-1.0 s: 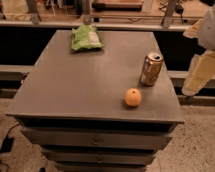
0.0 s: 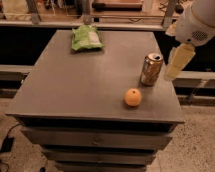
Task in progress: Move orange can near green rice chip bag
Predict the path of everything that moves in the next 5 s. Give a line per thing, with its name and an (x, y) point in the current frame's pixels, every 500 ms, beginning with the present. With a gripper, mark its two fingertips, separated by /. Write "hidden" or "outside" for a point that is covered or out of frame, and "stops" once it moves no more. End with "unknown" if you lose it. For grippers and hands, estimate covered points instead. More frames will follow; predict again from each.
orange soda can: (152, 69) (151, 69) (151, 68) (152, 67) (152, 67) (152, 65) (152, 64) (151, 59) (148, 42) (141, 32) (134, 30)
robot gripper with yellow fingers: (168, 79)/(167, 33) (156, 78)/(155, 41) (152, 79)/(152, 43) (153, 75)/(152, 41) (150, 72)/(149, 46) (149, 68)/(147, 49) (148, 67)/(147, 50) (147, 61)/(145, 45) (143, 45)/(141, 30) (136, 35)/(135, 21) (129, 32)/(129, 20)

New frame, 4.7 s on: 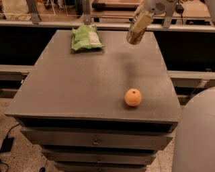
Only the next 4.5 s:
orange soda can: (138, 29) (132, 31) (125, 33) (119, 35) (116, 37) (114, 40) (113, 44) (111, 43) (109, 42) (108, 42)
robot gripper with yellow fingers: (133, 31)/(133, 17) (126, 33)/(127, 21) (119, 34)/(120, 24) (114, 35)/(115, 25) (112, 38)/(112, 27) (110, 41)/(110, 29) (109, 46)/(109, 33) (113, 48)/(115, 28) (118, 49)/(120, 24) (121, 50)/(124, 21)

